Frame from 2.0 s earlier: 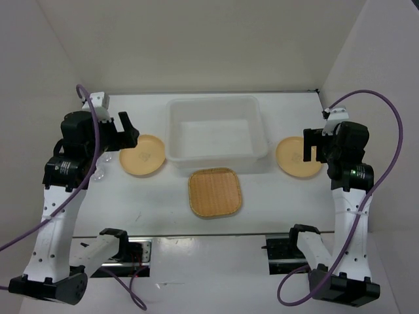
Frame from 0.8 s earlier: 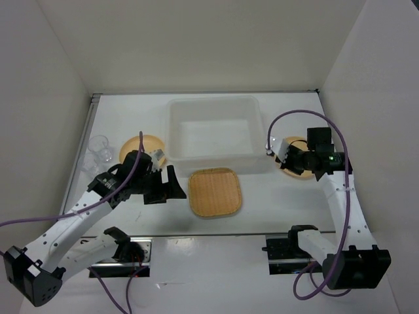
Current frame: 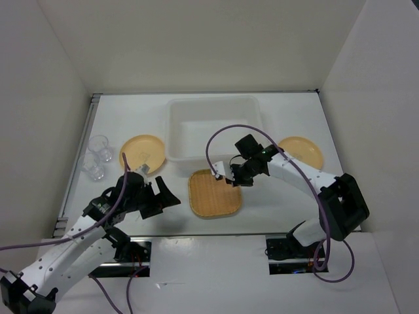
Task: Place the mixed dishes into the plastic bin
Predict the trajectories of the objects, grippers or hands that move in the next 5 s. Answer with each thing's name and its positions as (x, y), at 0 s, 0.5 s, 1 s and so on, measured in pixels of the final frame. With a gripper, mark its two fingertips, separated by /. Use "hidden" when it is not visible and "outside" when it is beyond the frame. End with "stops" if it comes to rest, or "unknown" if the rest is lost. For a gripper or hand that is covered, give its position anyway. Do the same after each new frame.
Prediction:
square woven bamboo tray: (215, 192) (215, 192) (215, 192) (216, 192) (217, 192) (220, 189) (221, 188) (221, 190) (218, 173) (221, 120) (225, 121)
robot's left gripper: (163, 210)/(180, 201) (165, 205)/(184, 197) (169, 196)/(189, 190) (171, 195)/(191, 189) (173, 195)/(192, 189) (183, 196)/(201, 191) (193, 195)/(208, 190) (206, 190)/(208, 189) (199, 179)/(201, 178) (205, 123)/(206, 122) (212, 119)/(213, 118)
robot's right gripper: (234, 185)/(234, 185) (239, 189)/(239, 189) (237, 187)/(237, 187) (235, 187)/(235, 187) (235, 187)/(235, 187) (235, 188)/(235, 188) (235, 188)/(235, 188) (236, 189)/(236, 189) (257, 149)/(277, 130) (280, 157)/(306, 149) (287, 160)/(314, 154)

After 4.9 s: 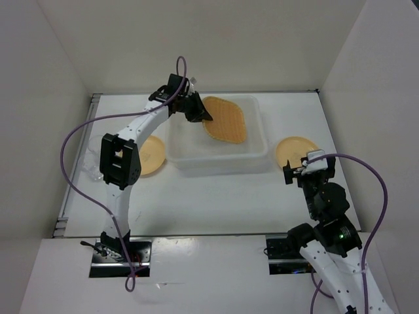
square woven bamboo tray: (225, 120) (229, 127) (231, 133) (230, 135) stops
round tan plate: (299, 157) (299, 157) (299, 157) (299, 157) (299, 157) (299, 157) (299, 157) (299, 157) (289, 165) (293, 156) (286, 107)
robot's left gripper: (211, 120)/(212, 119) (216, 126)/(217, 125) (219, 131)/(220, 131) (212, 134)/(227, 127) (205, 123)/(222, 117) (184, 101)/(206, 99) (160, 118)/(184, 117) (159, 120)/(183, 119) (158, 123)/(182, 121) (156, 121)/(180, 120) (151, 120)/(175, 118)
robot's right gripper: (288, 159)/(316, 153) (286, 161)/(312, 155) (286, 161)/(312, 155) (283, 162)/(309, 155) (277, 149)/(302, 139) (293, 133)/(317, 131) (307, 156)/(326, 159) (302, 167)/(320, 169) (308, 163)/(308, 163) (316, 157)/(316, 157) (320, 106)/(320, 106)

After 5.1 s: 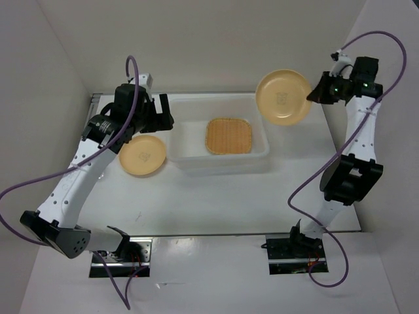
square woven bamboo tray: (228, 136) (228, 136) (230, 136) (231, 136) (237, 135) (239, 136) (242, 139) stops
round tan plate: (284, 97) (244, 116) (229, 130) (229, 134) (238, 132) (240, 133) (244, 137) stops
round tan plate: (143, 155) (143, 155) (143, 155) (143, 155) (143, 155) (143, 155) (143, 155) (143, 155) (147, 152) (154, 132) (165, 75)
translucent white plastic bin: (217, 133) (217, 133) (219, 133) (220, 133) (228, 132) (230, 132) (232, 135) stops
robot's left gripper: (148, 122)/(172, 120) (137, 127)/(161, 122) (134, 139)/(157, 132) (134, 141)/(157, 134) (136, 157)/(157, 148) (131, 185)/(146, 168) (133, 189)/(145, 172) (134, 180)/(145, 164) (141, 169)/(141, 168) (136, 158)/(136, 158) (153, 83)/(153, 83)
robot's right gripper: (307, 98)/(307, 98) (254, 109)/(254, 109) (246, 123)/(246, 123) (245, 125)/(246, 125) (241, 108)/(256, 103) (252, 156)/(265, 149) (265, 162)/(282, 151) (276, 152)/(297, 143) (286, 152)/(308, 147) (286, 152)/(309, 148) (292, 151)/(315, 149)

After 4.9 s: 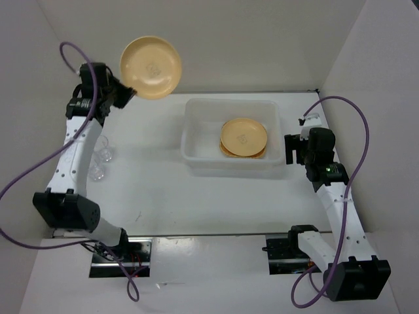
round tan plate: (151, 68) (223, 101) (245, 126) (244, 136) stops
clear plastic cup: (101, 148) (101, 148) (101, 148) (101, 148) (101, 148) (101, 148) (101, 148) (101, 148) (104, 148) (111, 111) (185, 87)
robot's left gripper: (136, 92)/(136, 92) (214, 106)/(214, 106) (221, 126)/(221, 126) (219, 138)/(224, 138) (194, 106)/(214, 103) (114, 128)/(134, 120) (105, 136)/(124, 129) (100, 141)/(119, 134) (107, 142)/(116, 139) (113, 114)/(113, 114) (195, 87)/(195, 87)
robot's right gripper: (291, 152)/(314, 149) (296, 151)/(320, 150) (299, 151)/(323, 150) (299, 151)/(323, 150) (298, 152)/(322, 151) (297, 152)/(321, 151) (297, 153)/(321, 152) (298, 154)/(322, 153) (304, 154)/(325, 155) stops

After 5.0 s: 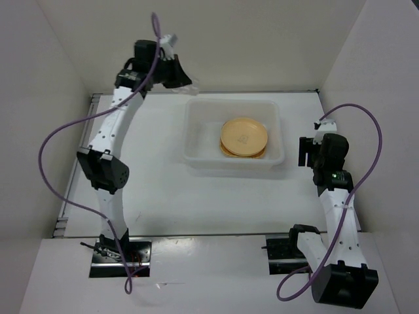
clear plastic cup: (185, 87) (201, 125) (202, 129) (208, 128) stops
robot's left gripper: (191, 82)/(191, 82) (209, 124)/(209, 124) (210, 126)/(210, 126) (205, 118)/(217, 120) (114, 101)/(134, 95) (87, 169)/(106, 158) (90, 171)/(108, 161) (94, 176)/(110, 168) (83, 145)/(99, 135) (89, 158)/(105, 150) (100, 162)/(100, 162)
robot's right gripper: (304, 154)/(326, 154) (304, 153)/(325, 153) (304, 153)/(325, 153) (303, 153)/(325, 152) (301, 152)/(323, 151) (296, 153)/(317, 150) stops

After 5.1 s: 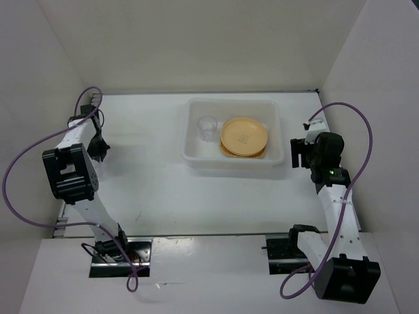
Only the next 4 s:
clear plastic cup: (94, 162) (137, 87) (194, 125) (198, 128) (195, 136) (196, 143) (199, 143) stops
robot's left gripper: (100, 161)/(100, 161) (145, 81)/(145, 81) (206, 128)/(206, 128) (207, 129)/(207, 129) (206, 136)/(206, 136) (206, 148)/(206, 148) (205, 136)/(215, 139) (164, 98)/(188, 100) (119, 138)/(143, 134)

